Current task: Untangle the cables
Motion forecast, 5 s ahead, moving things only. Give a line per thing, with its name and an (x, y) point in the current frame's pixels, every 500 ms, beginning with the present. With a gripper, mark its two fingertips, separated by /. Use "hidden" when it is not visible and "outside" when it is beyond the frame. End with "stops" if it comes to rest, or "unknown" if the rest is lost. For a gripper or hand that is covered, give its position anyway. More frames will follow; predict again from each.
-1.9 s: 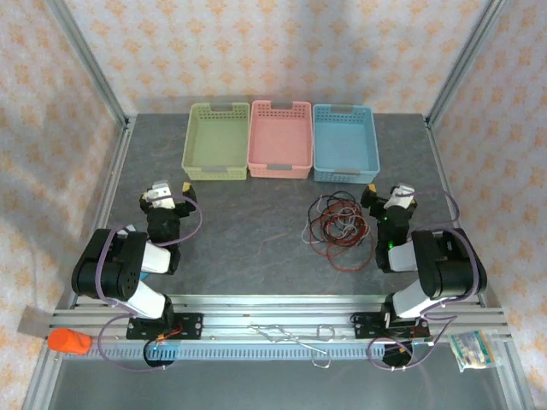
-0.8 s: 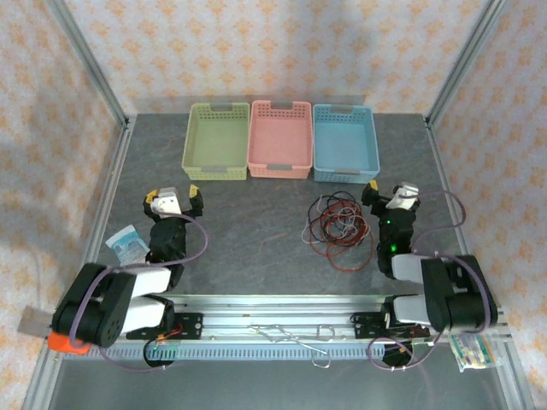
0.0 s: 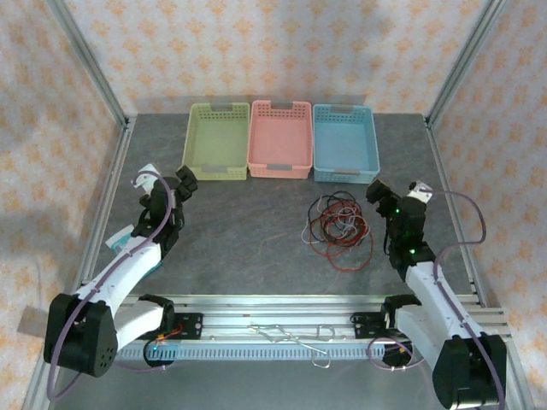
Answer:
short white cable: (321, 224) (321, 224) (316, 225) (310, 227) (279, 231) (258, 234) stops
long white cable: (349, 225) (349, 225) (342, 226) (335, 228) (305, 235) (286, 238) stops
short red cable: (341, 223) (341, 223) (335, 224) (328, 224) (298, 231) (279, 236) stops
long red cable: (343, 240) (343, 240) (336, 241) (330, 241) (299, 247) (280, 251) stops
black cable: (335, 218) (335, 218) (329, 218) (324, 219) (294, 226) (275, 232) stops
robot's left gripper: (155, 188)/(181, 170) (234, 196)/(264, 191) (271, 201)/(301, 200) (264, 205)/(293, 202) (235, 206)/(262, 199) (224, 211)/(251, 203) (216, 223)/(237, 211) (212, 228)/(229, 214) (214, 230)/(231, 216) (214, 223)/(234, 211) (230, 218)/(253, 212)
robot's right gripper: (380, 183)/(404, 199) (365, 197)/(388, 213) (349, 213)/(373, 226) (348, 216)/(368, 225) (306, 226)/(321, 231) (288, 210)/(313, 215) (274, 206)/(293, 205) (255, 210)/(269, 209) (259, 214)/(266, 213) (262, 206)/(262, 206) (264, 186)/(264, 186)

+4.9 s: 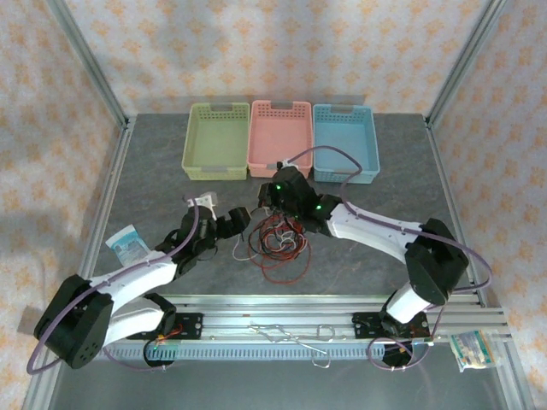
short white cable: (255, 238) (260, 232) (264, 210) (284, 204) (309, 202) (325, 200) (330, 197) (345, 184) (356, 145) (346, 121) (345, 134)
robot's left gripper: (223, 219)/(246, 212) (244, 217)/(269, 214) (251, 221)/(274, 219) (252, 223)/(271, 221) (253, 223)/(271, 221) (253, 225)/(273, 223) (252, 206)/(276, 205) (257, 178)/(282, 175) (286, 151)/(311, 150) (288, 133)/(313, 130) (291, 158)/(315, 156)
robot's right gripper: (262, 190)/(262, 190) (269, 176)/(269, 176) (271, 163)/(271, 163) (290, 134)/(290, 134) (326, 109)/(326, 109) (351, 101)/(351, 101) (362, 113)/(362, 113) (362, 105)/(362, 105) (374, 52)/(374, 52) (350, 47)/(350, 47) (342, 100)/(342, 100)

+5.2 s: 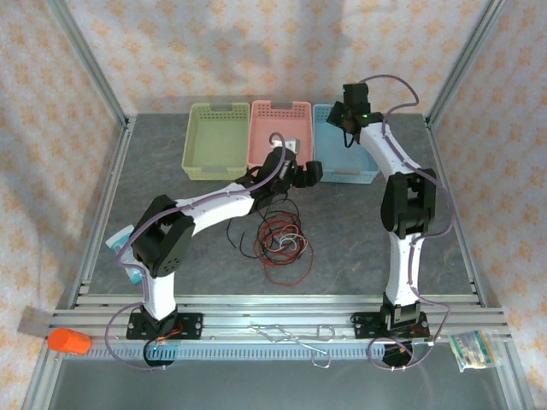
short white cable: (345, 139) (345, 147) stops
long white cable: (289, 241) (289, 241) (289, 241) (289, 241) (289, 241) (289, 241) (289, 240) (291, 232) (292, 222) (301, 208) (314, 192)
robot's left gripper: (294, 167)/(318, 166) (292, 177)/(316, 177) (280, 181)/(304, 183) (267, 219)/(291, 222) (261, 239)/(285, 243) (262, 237)/(287, 240) (260, 236)/(287, 239) (258, 230)/(287, 233) (265, 229)/(293, 232) (264, 232)/(292, 235) (261, 235)/(289, 239)
robot's right gripper: (338, 115)/(339, 115) (330, 125)/(343, 130) (338, 137)/(349, 141) (315, 202)/(324, 204) (303, 233)/(312, 235) (304, 241)/(312, 243) (306, 241)/(306, 241) (304, 225)/(304, 225) (305, 211)/(305, 211) (318, 186)/(318, 186) (340, 167)/(340, 167)

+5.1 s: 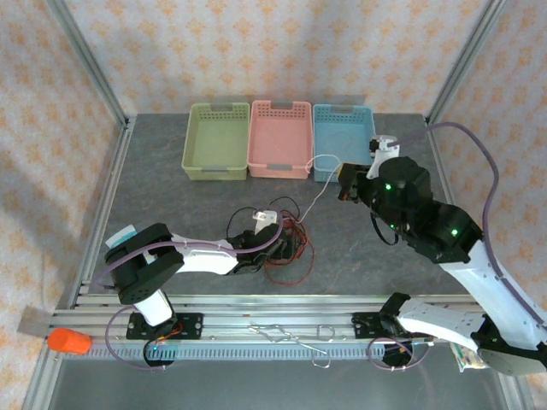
long white cable: (316, 190) (336, 178) (350, 176) (361, 179) (377, 158) (354, 142) (331, 153) (325, 140) (332, 122) (342, 132) (341, 142)
short red cable: (292, 232) (302, 225) (307, 224) (322, 219) (334, 204) (320, 217) stops
robot's left gripper: (261, 235)/(289, 239) (259, 236)/(288, 238) (259, 236)/(287, 237) (258, 236)/(287, 236) (258, 236)/(286, 236) (247, 222)/(277, 221) (232, 186)/(262, 182) (249, 151)/(280, 149) (271, 122)/(301, 120) (280, 128)/(308, 126) (289, 151)/(315, 151)
robot's right gripper: (344, 165)/(344, 165) (373, 151)/(373, 151) (395, 141)/(395, 141) (410, 123)/(410, 123) (427, 95)/(427, 95) (387, 111)/(387, 111) (357, 110)/(357, 110) (347, 84)/(347, 84) (354, 57)/(354, 57) (354, 87)/(354, 87) (340, 130)/(347, 133)

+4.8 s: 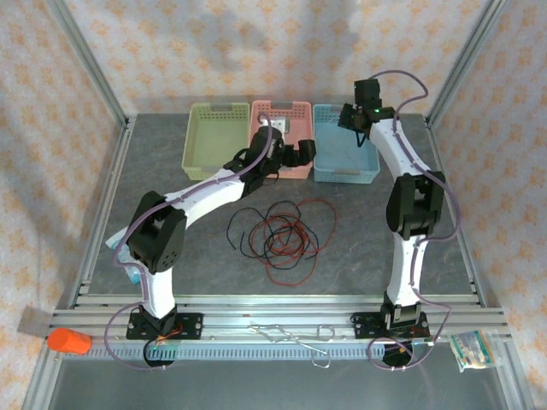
short red cable: (319, 218) (319, 218) (319, 218) (319, 218) (319, 218) (319, 218) (321, 216) (327, 201) (331, 177) (326, 174) (319, 182)
robot's left gripper: (284, 145)/(311, 144) (294, 156)/(321, 158) (281, 178)/(309, 183) (275, 221)/(303, 228) (278, 232)/(305, 239) (279, 228)/(305, 232) (280, 221)/(305, 226) (284, 191)/(308, 198) (284, 177)/(309, 188) (280, 156)/(302, 171) (296, 163)/(306, 175)
robot's right gripper: (348, 119)/(350, 119) (339, 134)/(350, 137) (348, 146)/(357, 149) (334, 209)/(342, 212) (329, 226)/(338, 229) (329, 230)/(336, 232) (338, 230)/(338, 230) (348, 201)/(348, 201) (356, 164)/(356, 164) (348, 166)/(348, 166) (334, 176)/(334, 176)

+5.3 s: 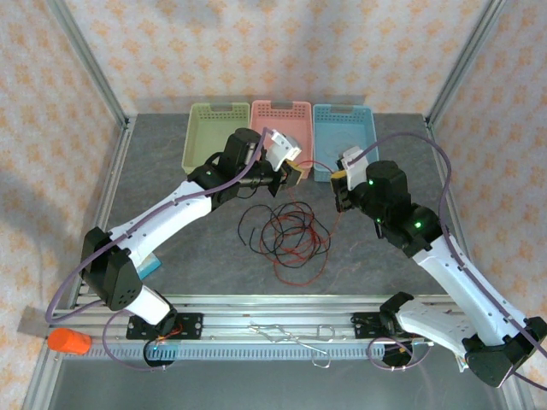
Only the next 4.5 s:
short red cable: (319, 183) (316, 164) (313, 141) (309, 98) (292, 105) (293, 96) (287, 105) (282, 122) (283, 144) (285, 149)
robot's left gripper: (301, 170)/(302, 172) (301, 164)/(301, 164) (290, 118)/(291, 119) (273, 62)/(273, 62) (287, 69)/(287, 69) (271, 43)/(272, 43) (275, 65)/(275, 65) (269, 93)/(270, 93) (262, 127)/(262, 127) (258, 128)/(269, 128)
robot's right gripper: (335, 176)/(335, 176) (320, 186)/(344, 180) (325, 189)/(343, 190) (321, 194)/(340, 197) (316, 192)/(343, 186) (329, 172)/(359, 169) (332, 172)/(364, 171) (324, 177)/(355, 179) (315, 179)/(345, 184) (312, 175)/(342, 181)

